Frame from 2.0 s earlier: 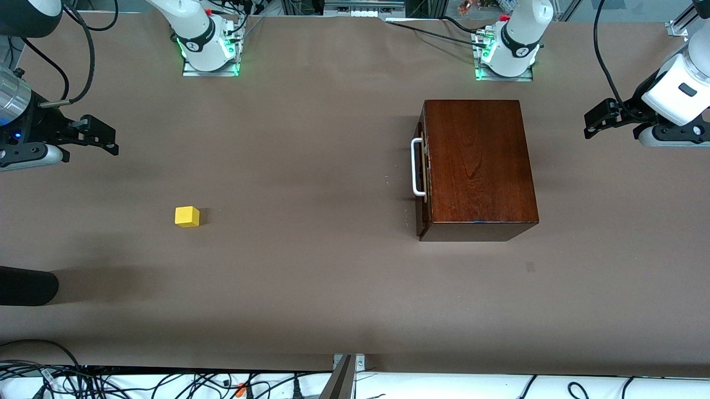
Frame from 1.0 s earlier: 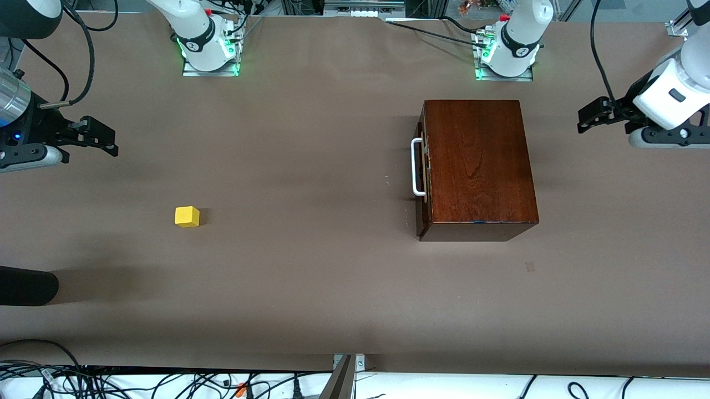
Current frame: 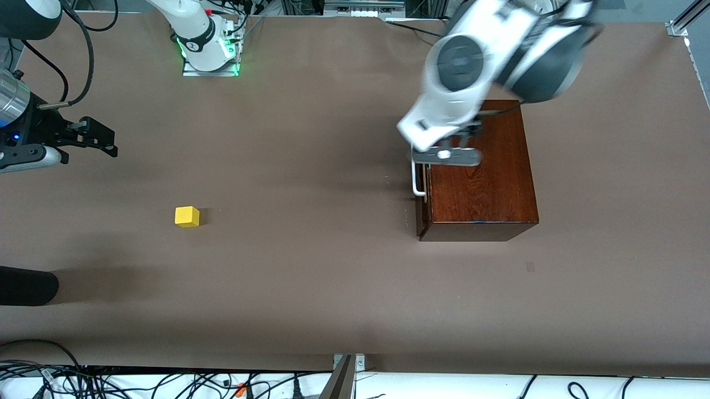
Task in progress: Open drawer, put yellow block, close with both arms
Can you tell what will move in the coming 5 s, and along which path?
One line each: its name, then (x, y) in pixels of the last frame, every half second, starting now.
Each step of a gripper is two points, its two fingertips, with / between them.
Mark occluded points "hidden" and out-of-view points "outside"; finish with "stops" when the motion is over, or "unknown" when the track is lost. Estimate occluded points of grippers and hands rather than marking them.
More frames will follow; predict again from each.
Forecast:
wooden drawer with white handle: (463, 167) (463, 167) (463, 167) (463, 167) (463, 167) (460, 167) (451, 167) (440, 167) (431, 167) stops
robot's left gripper: (423, 134)/(463, 136) (391, 161)/(425, 160) (383, 166)/(414, 164) (390, 169)/(420, 166) (388, 171)/(418, 168) (385, 173)/(414, 168) (373, 172)/(403, 167) (362, 171)/(392, 166) (349, 169)/(379, 164) (341, 168)/(371, 164) (356, 160)/(388, 157)
robot's right gripper: (69, 159)/(114, 153) (69, 159)/(114, 154) (69, 159)/(114, 154) (69, 159)/(114, 154) (69, 159)/(114, 154) (69, 160)/(114, 154) (69, 160)/(114, 154) (68, 160)/(113, 154) (68, 160)/(113, 154) (66, 165)/(112, 159) (83, 184)/(125, 179)

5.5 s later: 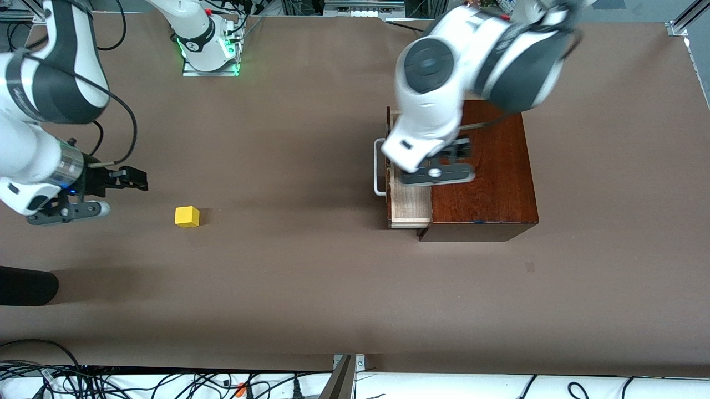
yellow block: (188, 216) (188, 216) (188, 216) (188, 216) (188, 216) (187, 217) (185, 223) (221, 218) (292, 196) (366, 151) (388, 141)
robot's left gripper: (412, 165)/(453, 161) (513, 155)/(559, 158) (558, 145)/(602, 150) (578, 148)/(622, 149) (576, 137)/(620, 138) stops
robot's right gripper: (106, 192)/(145, 187) (132, 201)/(167, 195) (157, 217)/(188, 212) (164, 220)/(194, 216) (169, 221)/(195, 217) (175, 220)/(192, 218) (171, 227)/(188, 222) (202, 224)/(220, 213) (282, 203)/(296, 187) (369, 154)/(376, 137) (400, 136)/(402, 120)

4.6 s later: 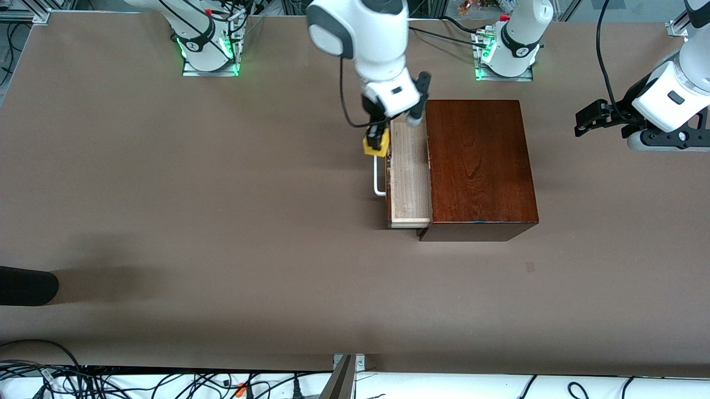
yellow block: (376, 144) (390, 141) (403, 138) (405, 144) stops
robot's left gripper: (578, 132)/(621, 133) (577, 132)/(620, 133) (578, 129)/(622, 130) (577, 127)/(621, 128) (576, 126)/(620, 127) (575, 124)/(619, 126) (575, 124)/(618, 126) (573, 123)/(617, 125) (578, 125)/(603, 127) (549, 121)/(549, 121) (444, 132)/(444, 132)
robot's right gripper: (376, 150)/(381, 133) (402, 137)/(404, 121) (408, 144)/(409, 128) (409, 149)/(408, 134) (407, 153)/(406, 138) (406, 155)/(405, 139) (403, 161)/(401, 136) (388, 159)/(393, 129) (250, 187)/(280, 152) (127, 181)/(167, 154) (83, 143)/(127, 133)

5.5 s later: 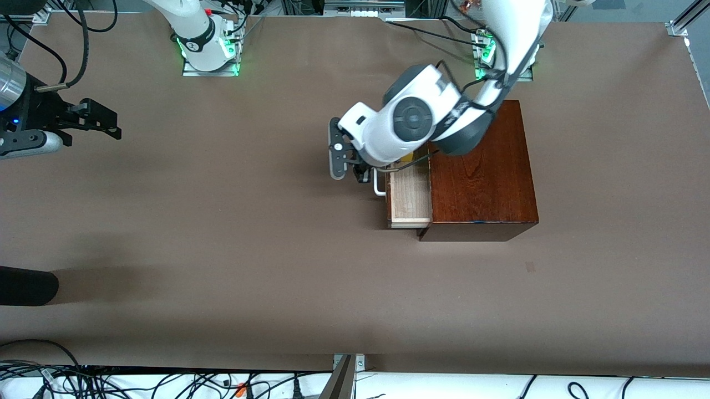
wooden drawer with white handle: (427, 167) (427, 167) (432, 167) (450, 167) (462, 167) stops
robot's left gripper: (354, 162)/(354, 163) (357, 170)/(357, 171) (373, 175)/(373, 175) (393, 175)/(393, 176) (408, 181)/(408, 181) (406, 180)/(406, 181) (387, 165)/(387, 171) (465, 150)/(480, 180) (537, 139)/(566, 171) (586, 143)/(635, 153) (590, 134)/(637, 135)

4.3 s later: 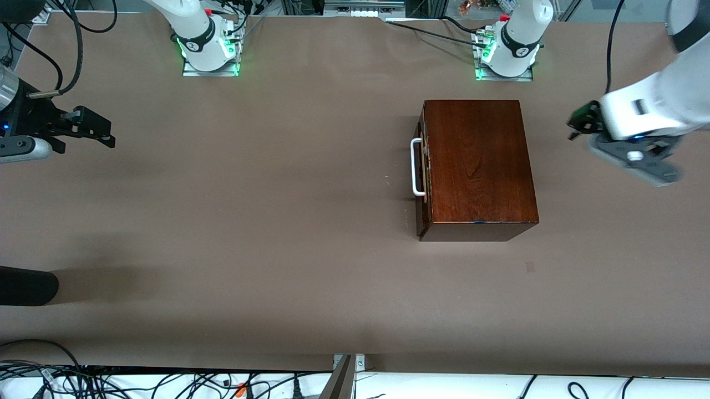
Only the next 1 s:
robot's left gripper: (573, 137)/(616, 159) (585, 133)/(634, 135) (593, 137)/(639, 136)

